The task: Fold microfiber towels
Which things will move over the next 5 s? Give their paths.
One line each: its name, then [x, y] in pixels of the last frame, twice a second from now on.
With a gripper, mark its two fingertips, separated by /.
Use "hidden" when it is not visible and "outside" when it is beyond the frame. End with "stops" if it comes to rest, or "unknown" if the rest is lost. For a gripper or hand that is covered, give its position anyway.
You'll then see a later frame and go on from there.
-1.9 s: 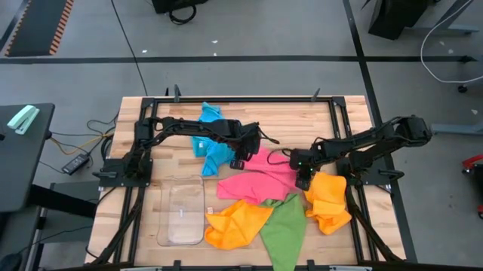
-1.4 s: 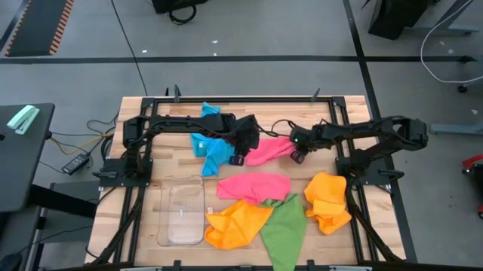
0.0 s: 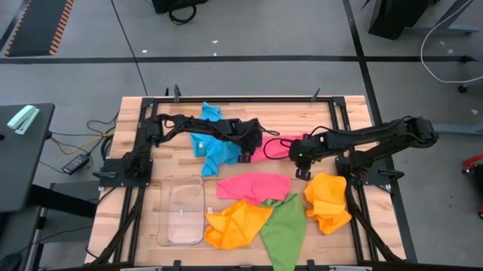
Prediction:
green microfiber towel: [284, 228] [284, 228] [284, 228] [296, 219] [301, 212] stops
robot's right gripper: [295, 164]/[296, 158] [292, 163]/[293, 158] [289, 209]/[288, 204] [316, 192]/[317, 190] [299, 162]/[300, 160] [288, 153]/[289, 151] [298, 164]/[299, 162] [297, 162]/[298, 160] [281, 151]/[282, 149] [287, 161]/[288, 158] [286, 156]/[287, 154]

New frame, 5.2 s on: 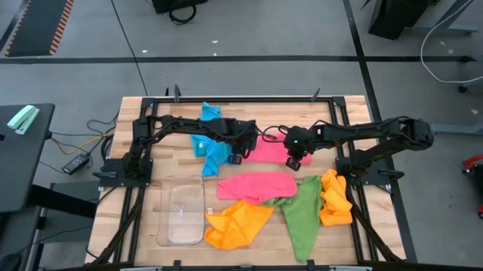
robot's left gripper: [246, 143]/[245, 147] [250, 133]/[250, 139] [251, 145]/[250, 150] [250, 145]/[249, 150] [249, 146]/[248, 150] [249, 146]/[248, 150] [248, 146]/[248, 150] [248, 146]/[247, 150] [248, 146]/[247, 150] [248, 146]/[247, 150] [244, 148]/[244, 151]
robot's right gripper: [288, 154]/[289, 152] [287, 151]/[288, 149] [304, 153]/[306, 151] [305, 148]/[309, 145] [304, 150]/[308, 147] [305, 151]/[308, 148] [307, 152]/[310, 150] [305, 151]/[307, 150] stops

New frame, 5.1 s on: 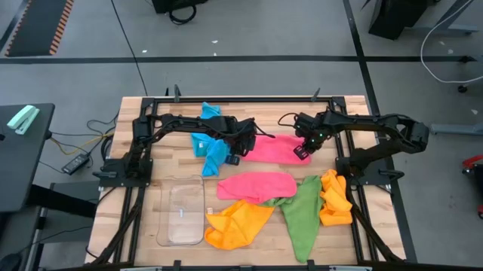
blue microfiber towel: [212, 142] [212, 142] [212, 142] [212, 141] [212, 141] [211, 141] [207, 140] [202, 139] [198, 138] stops
robot's left gripper: [244, 148]/[243, 151] [243, 148]/[242, 151] [254, 144]/[254, 149] [249, 146]/[249, 150] [245, 142]/[244, 146] [242, 142]/[241, 147] [216, 142]/[216, 146] [234, 140]/[233, 144] [244, 138]/[238, 143] stops
robot's right gripper: [307, 153]/[307, 153] [309, 157]/[310, 157] [313, 158]/[317, 154] [298, 148]/[301, 144] [287, 153]/[289, 150] [287, 151]/[289, 147] [284, 154]/[286, 150] [282, 153]/[284, 148] [279, 150]/[280, 146] stops

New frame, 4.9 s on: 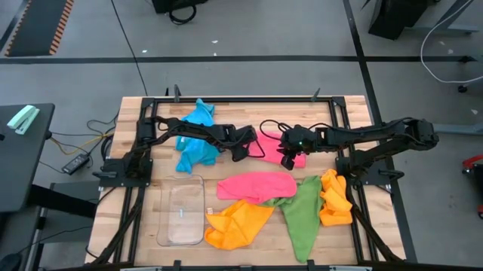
pink microfiber towel: [275, 149] [273, 149] [268, 149] [263, 151] [259, 151] stops
robot's left gripper: [246, 138]/[239, 141] [241, 144]/[240, 144] [233, 146]/[233, 146] [230, 148]/[229, 148] [226, 146]/[226, 146] [218, 147]/[218, 147] [223, 147]/[222, 147] [223, 147]/[223, 147] [232, 146]/[231, 146] [241, 148]/[240, 148] [249, 148]/[249, 148]
robot's right gripper: [277, 151]/[279, 146] [276, 154]/[278, 150] [277, 155]/[278, 151] [277, 158]/[278, 153] [268, 156]/[269, 152] [248, 157]/[249, 152] [260, 153]/[261, 149] [281, 149]/[282, 144] [282, 152]/[283, 148] [279, 154]/[280, 150] [277, 155]/[278, 151]

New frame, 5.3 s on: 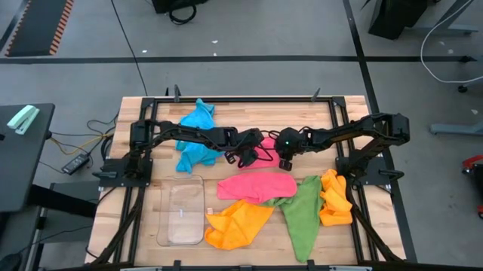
robot's left gripper: [253, 148]/[253, 148] [250, 151]/[249, 151] [253, 149]/[250, 152] [248, 147]/[244, 152] [240, 149]/[234, 154] [241, 151]/[233, 156] [231, 156]/[229, 158] [225, 155]/[225, 156] [222, 155]/[221, 155] [239, 157]/[233, 160] [244, 156]/[235, 158]

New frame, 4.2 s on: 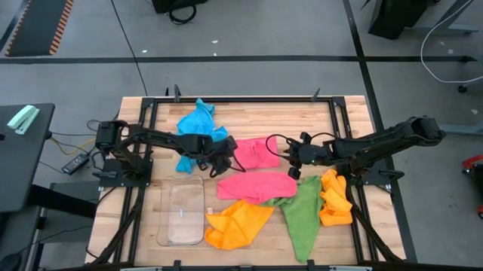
pink microfiber towel: [257, 153] [257, 153] [257, 153] [258, 153] [259, 153] [250, 156] [239, 161] stops
robot's left gripper: [228, 154]/[227, 155] [240, 159]/[231, 162] [242, 155]/[234, 156] [246, 157]/[239, 158] [242, 159]/[241, 160] [230, 161]/[230, 161] [219, 161]/[218, 162] [222, 163]/[222, 164] [228, 163]/[227, 163] [239, 158]/[239, 158] [246, 158]/[246, 158]
robot's right gripper: [282, 156]/[284, 152] [281, 154]/[283, 150] [280, 154]/[282, 150] [280, 154]/[282, 149] [279, 155]/[281, 150] [278, 155]/[280, 151] [272, 159]/[274, 154] stops

